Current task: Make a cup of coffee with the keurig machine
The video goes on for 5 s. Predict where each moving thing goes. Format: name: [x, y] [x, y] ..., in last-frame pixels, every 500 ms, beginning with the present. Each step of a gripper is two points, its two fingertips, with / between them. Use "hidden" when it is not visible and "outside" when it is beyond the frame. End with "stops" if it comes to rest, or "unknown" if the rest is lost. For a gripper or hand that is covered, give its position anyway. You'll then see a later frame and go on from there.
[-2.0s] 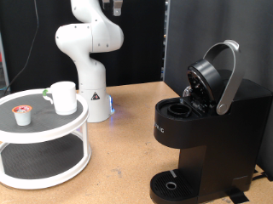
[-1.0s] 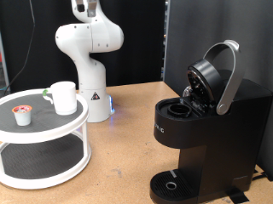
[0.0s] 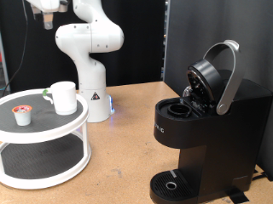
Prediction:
gripper: [50, 27]/[43, 20] [43, 29]/[35, 22] [16, 31]/[14, 27] [12, 44]/[11, 37] [17, 46]/[14, 39] [21, 56]/[16, 48] [25, 80]/[19, 71] [21, 98]/[15, 88] [22, 108]/[14, 97] [27, 113]/[18, 103] [30, 116]/[22, 106]

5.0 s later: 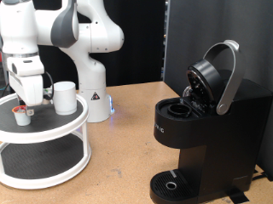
white coffee pod with orange rim: [22, 115] [21, 115] [22, 105] [19, 91] [22, 88] [43, 86] [62, 83] [83, 78] [111, 72] [133, 70] [146, 69]
gripper: [30, 116]/[22, 106] [29, 114]/[23, 107] [28, 112]/[24, 107] [26, 99]/[23, 94] [22, 84]/[21, 83] [27, 84]/[26, 84] [51, 81]/[51, 80] [73, 76]/[72, 76] [93, 72]/[93, 72] [119, 65]/[119, 65] [140, 64]/[140, 64]

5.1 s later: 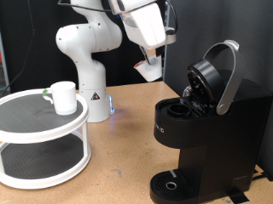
white coffee pod with orange rim: [149, 69] [156, 69] [167, 72] [175, 81] [175, 88] [176, 94] [177, 98] [177, 97] [178, 96] [176, 98] [175, 101]
gripper: [144, 64]/[144, 63] [152, 63]/[151, 63] [161, 62]/[160, 61] [174, 69]/[173, 69] [178, 78]/[177, 77] [178, 86]/[177, 85] [179, 93]/[178, 92] [179, 93]/[178, 92] [181, 91]/[180, 90] [181, 89]/[180, 89] [178, 92]/[177, 91]

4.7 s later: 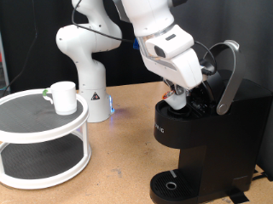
white coffee pod with orange rim: [175, 99] [175, 103] [176, 104] [176, 105] [177, 106] [178, 106] stops
gripper: [180, 90]/[178, 89] [178, 94]/[176, 93] [178, 97]/[177, 97] [179, 98]/[178, 98] [180, 100]/[178, 100] [180, 101]/[179, 101] [180, 110]/[174, 106] [186, 116]/[170, 105] [188, 115]/[171, 103] [187, 101]/[169, 89] [182, 96]/[163, 83]

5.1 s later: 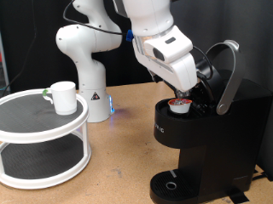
gripper: [182, 96]/[163, 83] [177, 96]/[159, 82] [175, 100]/[157, 85] [175, 108]/[157, 92] [175, 108]/[157, 93] [175, 109]/[156, 95] [180, 107]/[162, 93] [180, 93]/[163, 81] [178, 88]/[160, 78] [172, 71]/[156, 63] [186, 52]/[170, 47]

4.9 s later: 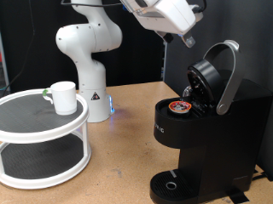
black Keurig lid with silver handle: [215, 78] [215, 78] [215, 78] [215, 78] [215, 78] [215, 78] [215, 78] [214, 78] [213, 78] [207, 78] [200, 82]
gripper: [184, 56]/[167, 51] [188, 46]/[170, 42] [178, 44]/[162, 41] [189, 43]/[172, 39] [216, 43]/[197, 39] [230, 45]/[209, 40] [234, 41]/[225, 39] [239, 37]/[239, 37] [238, 46]/[238, 46] [237, 46]/[237, 46] [221, 47]/[221, 47]

